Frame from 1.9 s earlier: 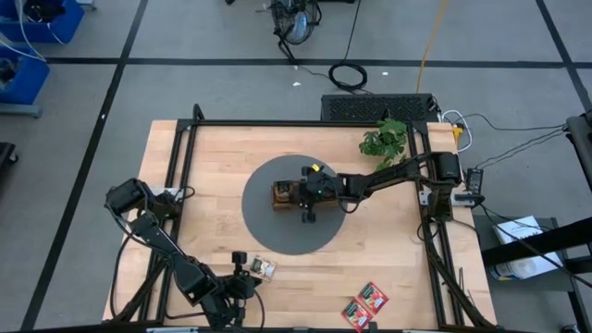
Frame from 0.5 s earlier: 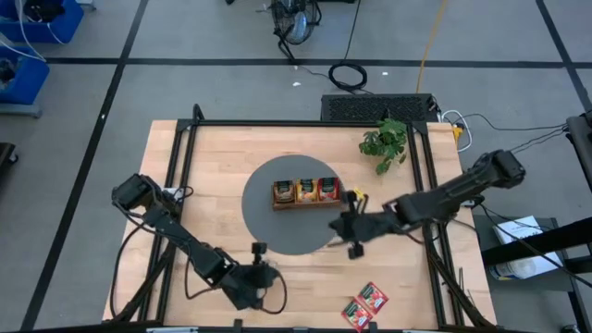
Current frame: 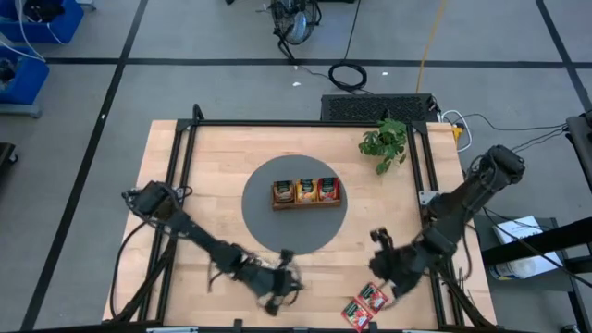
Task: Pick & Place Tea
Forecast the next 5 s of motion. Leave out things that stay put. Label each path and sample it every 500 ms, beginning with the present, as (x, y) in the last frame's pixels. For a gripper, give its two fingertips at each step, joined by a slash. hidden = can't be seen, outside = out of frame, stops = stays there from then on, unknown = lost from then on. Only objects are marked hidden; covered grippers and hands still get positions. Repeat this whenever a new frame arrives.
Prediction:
red tea packet: (356, 314) (356, 314) (346, 300) (336, 286) (327, 271) (326, 274) (328, 274) (332, 275) stops
robot's left gripper: (304, 287)/(303, 289) (312, 279)/(312, 281) (310, 279)/(310, 280) (310, 278)/(309, 280) (302, 288)/(302, 290) (307, 286)/(307, 287) (317, 283)/(317, 285) (320, 269)/(320, 270) (318, 286)/(318, 286) (324, 284)/(324, 284) (325, 276)/(325, 276)
robot's right gripper: (368, 268)/(368, 268) (373, 312)/(373, 312) (360, 320)/(360, 320) (335, 287)/(335, 287) (330, 268)/(330, 268) (336, 260)/(336, 260) (338, 268)/(338, 268) (341, 282)/(341, 282) (340, 279)/(340, 279) (349, 266)/(349, 266) (346, 264)/(346, 264)

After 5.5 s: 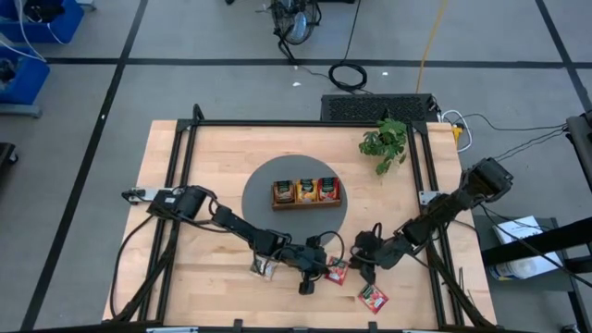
red tea packet: (337, 270) (337, 271) (337, 272) (337, 271) (337, 271) (337, 274) (334, 272) (325, 273) (328, 271) (332, 268) (334, 268)
robot's right gripper: (347, 268)/(348, 264) (345, 266)/(347, 262) (343, 273)/(344, 270) (351, 263)/(352, 260) (347, 265)/(349, 261) (351, 268)/(352, 266) (349, 265)/(349, 265) (351, 256)/(351, 256) (343, 267)/(344, 262) stops

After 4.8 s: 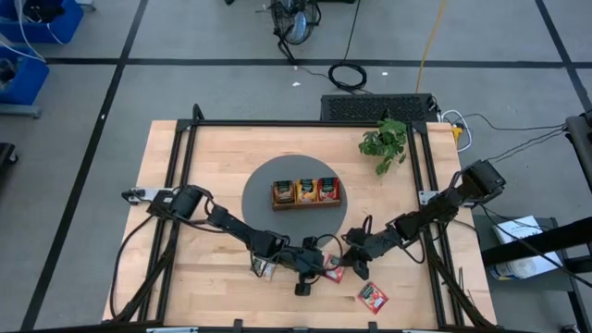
red tea packet: (334, 268) (334, 268) (334, 265) (335, 240) (327, 196) (323, 191) (325, 191) stops
robot's left gripper: (323, 272)/(323, 274) (324, 271)/(324, 273) (323, 276)/(323, 278) (309, 277)/(309, 278) (308, 276)/(308, 277) (308, 275)/(308, 277) (308, 275)/(308, 276) (305, 269)/(305, 271) (281, 275)/(281, 277) (263, 277)/(264, 278) (257, 277)/(258, 279)
robot's right gripper: (341, 264)/(342, 261) (342, 262)/(342, 262) (342, 263)/(342, 263) (336, 237)/(336, 237) (333, 194)/(333, 194) (331, 189)/(331, 189) (332, 196)/(332, 195) (324, 190)/(326, 183) (315, 230)/(314, 225) (317, 254)/(317, 254) (296, 269)/(296, 269)

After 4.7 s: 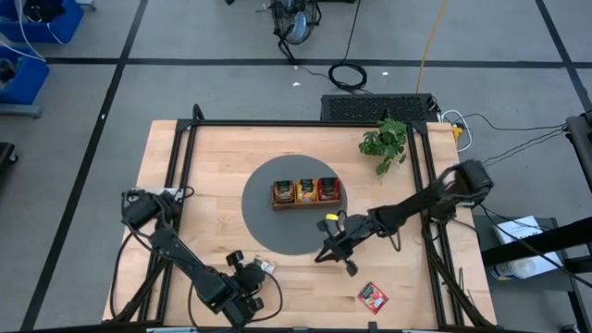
robot's left gripper: (260, 274)/(261, 276) (253, 283)/(253, 284) (249, 269)/(250, 270) (253, 263)/(254, 265) (246, 251)/(247, 252) (238, 258)/(239, 259) (234, 242)/(246, 255) (244, 238)/(256, 255) (265, 251)/(275, 266) (265, 255)/(275, 266) (271, 252)/(280, 264)
robot's right gripper: (314, 262)/(314, 262) (287, 277)/(287, 277) (272, 267)/(272, 267) (275, 269)/(275, 269) (279, 264)/(279, 264) (281, 264)/(281, 264) (283, 266)/(283, 266) (286, 264)/(286, 264) (296, 262)/(296, 262) stops

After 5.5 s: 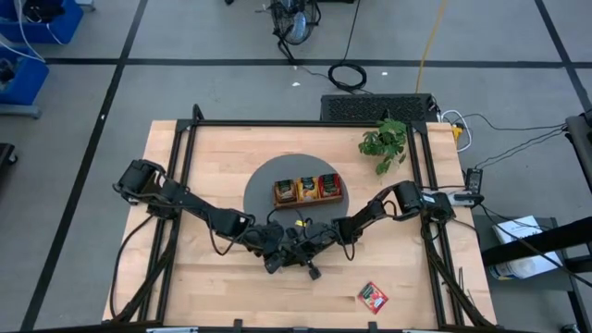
white and green tea packet: hidden (279, 262) hidden hidden hidden (288, 257) (292, 253) (296, 250) (297, 250) (299, 245) (301, 233)
robot's left gripper: (279, 256)/(282, 260) (279, 262)/(279, 262) (286, 260)/(286, 260) (285, 258)/(285, 258) (287, 253)/(287, 253) (291, 255)/(291, 255) (292, 252)/(292, 252) (292, 251)/(292, 251) (292, 251)/(292, 251) (291, 247)/(291, 256) (268, 256)/(269, 262)
robot's right gripper: (298, 263)/(298, 263) (297, 265)/(297, 265) (320, 270)/(320, 270) (313, 258)/(311, 248) (303, 256)/(301, 244) (296, 251)/(294, 241) (299, 254)/(298, 247) (296, 250)/(296, 250) (298, 250)/(298, 250) (301, 250)/(301, 250) (308, 237)/(308, 237)

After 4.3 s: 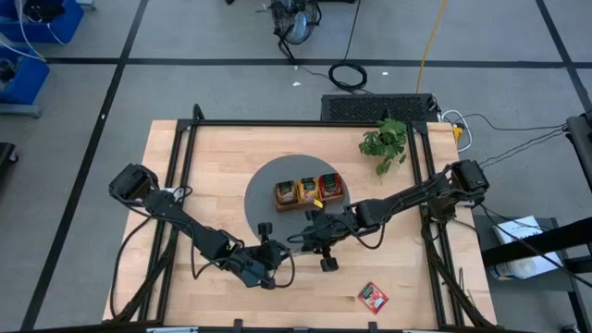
white and green tea packet: (298, 250) (300, 238) (298, 220) (293, 211) (287, 205) (284, 203) stops
robot's left gripper: (292, 250)/(292, 254) (275, 247)/(277, 258) (268, 261)/(268, 262) (265, 260)/(265, 261) (263, 261)/(263, 263) (261, 263)/(261, 264) (260, 263)/(260, 264) (260, 263)/(260, 265) (260, 263)/(260, 265) (263, 259)/(263, 261) (265, 259)/(265, 260)
robot's right gripper: (301, 251)/(301, 251) (308, 245)/(308, 245) (302, 220)/(302, 220) (295, 200)/(295, 200) (294, 205)/(294, 205) (291, 184)/(291, 184) (284, 190)/(284, 190) (289, 185)/(289, 185) (290, 194)/(290, 194) (291, 191)/(291, 191) (290, 197)/(290, 197)

